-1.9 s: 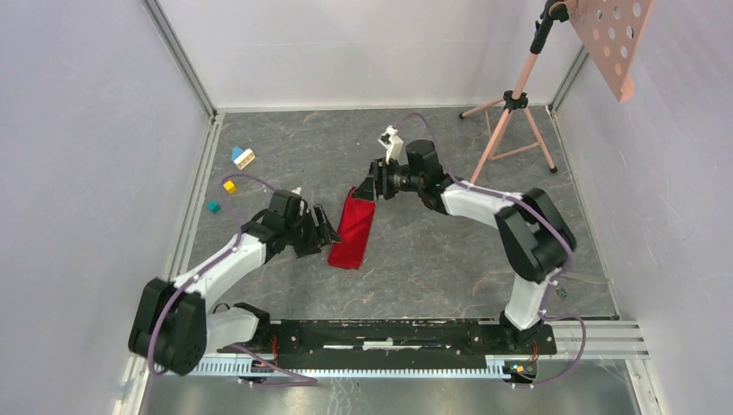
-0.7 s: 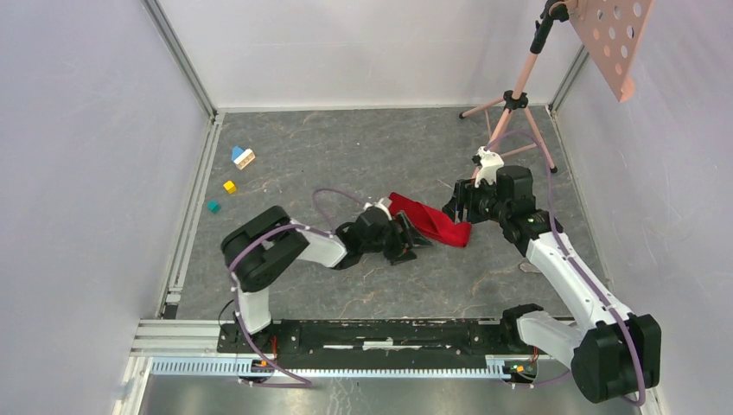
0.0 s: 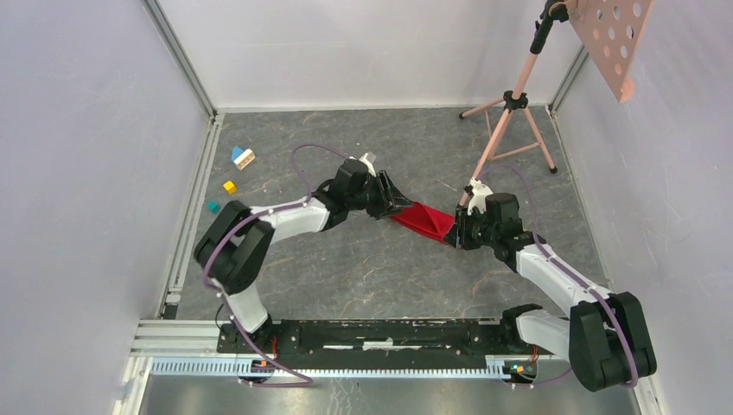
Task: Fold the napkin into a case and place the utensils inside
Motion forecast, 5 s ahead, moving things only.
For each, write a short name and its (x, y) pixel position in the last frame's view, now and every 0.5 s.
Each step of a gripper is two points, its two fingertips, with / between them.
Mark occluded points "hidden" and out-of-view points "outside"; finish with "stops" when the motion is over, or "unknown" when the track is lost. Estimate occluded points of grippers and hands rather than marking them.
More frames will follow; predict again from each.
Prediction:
robot's left gripper: (403, 210)/(412, 204) (397, 221)/(405, 217) (398, 217)/(406, 212) (393, 220)/(400, 215) (393, 220)/(400, 215) (390, 222)/(398, 218) (376, 224)/(390, 217) (370, 224)/(384, 220) stops
robot's right gripper: (444, 237)/(449, 237) (441, 232)/(445, 231) (434, 237)/(437, 238) (434, 238)/(437, 238) (434, 229)/(437, 230) (434, 237)/(436, 238) (461, 209)/(481, 210) (546, 250)/(566, 275) (556, 258)/(568, 281) (564, 264)/(569, 275) (561, 262)/(566, 273)

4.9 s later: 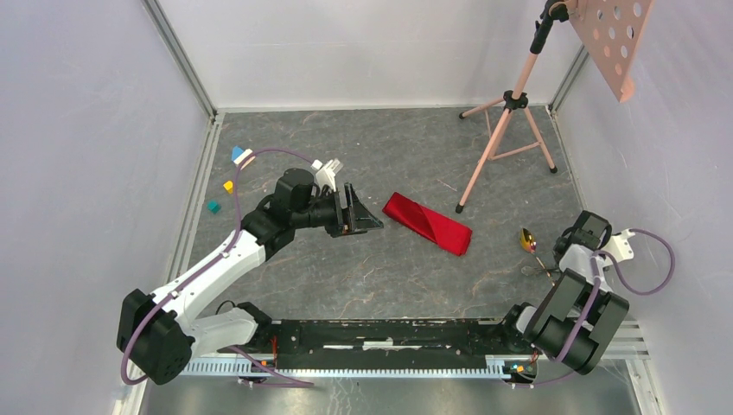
silver knife: (562, 275) (562, 275) (556, 271) (548, 261) (523, 247) (483, 231) (435, 205) (405, 191) (394, 190) (391, 193) (395, 198)
robot's left gripper: (368, 229)/(382, 224) (369, 227)/(384, 224) (369, 227)/(384, 223) (371, 227)/(386, 223) (372, 228)/(386, 224) (370, 229)/(386, 223) (375, 225)/(389, 219) (396, 214)/(397, 213) (395, 215)/(396, 215) stops
robot's right gripper: (562, 262)/(567, 273) (562, 267)/(564, 271) (560, 267)/(560, 267) (549, 261)/(549, 261) (526, 240)/(526, 240) (489, 229)/(489, 229) (427, 196)/(427, 196) (402, 190)/(402, 190) (392, 188)/(392, 188) (392, 192)/(392, 192) (396, 198)/(396, 198)

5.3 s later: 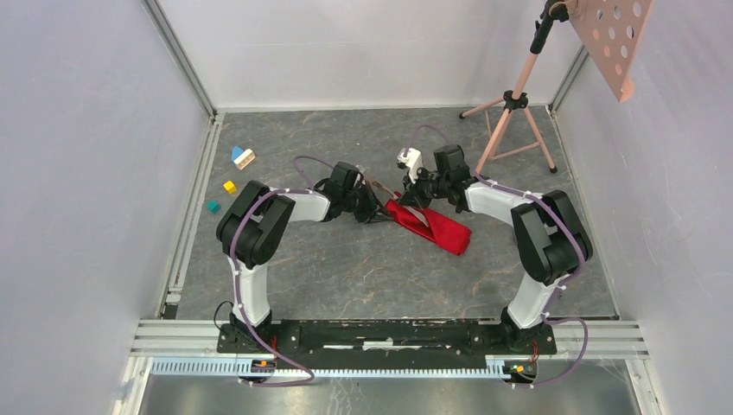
silver knife: (399, 202) (411, 211) (421, 218) (423, 219) stops
robot's left gripper: (392, 217)/(392, 217) (391, 218)/(391, 218) (391, 218)/(391, 218) (391, 218)/(391, 218) (391, 218)/(391, 218) (394, 215)/(398, 212) (403, 211)/(403, 211) (402, 213)/(402, 213) (399, 201)/(403, 198) (386, 213)/(392, 209) (380, 219)/(387, 215)
robot's right gripper: (400, 200)/(400, 200) (407, 209)/(407, 209) (416, 215)/(416, 215) (423, 217)/(423, 217) (426, 219)/(426, 219) (426, 218)/(426, 218) (428, 217)/(428, 217) (428, 219)/(428, 218) (421, 212)/(431, 203) (502, 224)/(533, 232) (522, 238)/(551, 246)

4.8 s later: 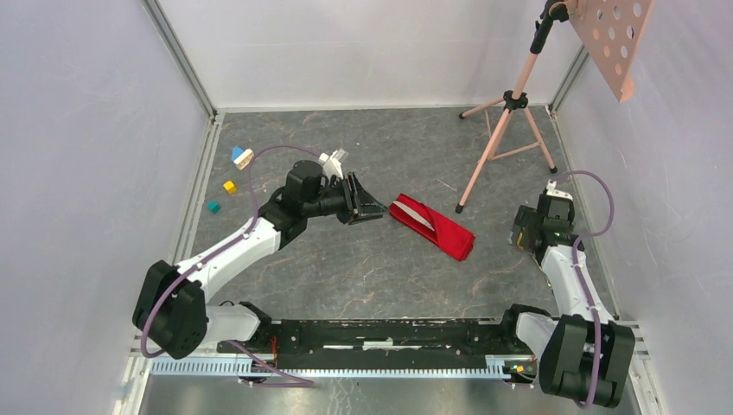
gold spoon: (535, 260) (535, 260) (519, 254) (503, 247) (496, 237) (492, 227) (476, 214) (421, 197) (410, 201) (411, 211) (419, 223)
robot's left gripper: (383, 214)/(389, 210) (377, 222)/(383, 218) (373, 230)/(379, 227) (376, 228)/(383, 225) (379, 229)/(385, 226) (378, 230)/(385, 226) (391, 225)/(397, 220) (404, 210)/(404, 210) (400, 214)/(400, 214) stops
robot's right gripper: (518, 239)/(546, 248) (522, 244)/(548, 251) (506, 233)/(511, 235) (485, 237)/(502, 242) (485, 247)/(499, 244) (491, 241)/(491, 241) (471, 201)/(471, 201) (411, 186)/(411, 186) (399, 193)/(399, 193) (403, 207)/(403, 207) (410, 221)/(410, 221)

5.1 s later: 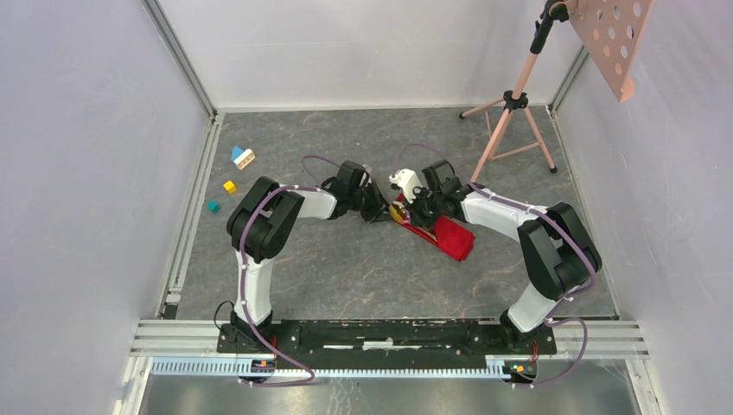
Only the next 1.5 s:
robot's left gripper: (399, 216)/(399, 216) (398, 217)/(398, 217) (390, 208)/(391, 208) (352, 197)/(364, 191)
robot's right gripper: (412, 222)/(412, 222) (419, 224)/(419, 224) (414, 226)/(416, 223) (408, 206)/(426, 184)

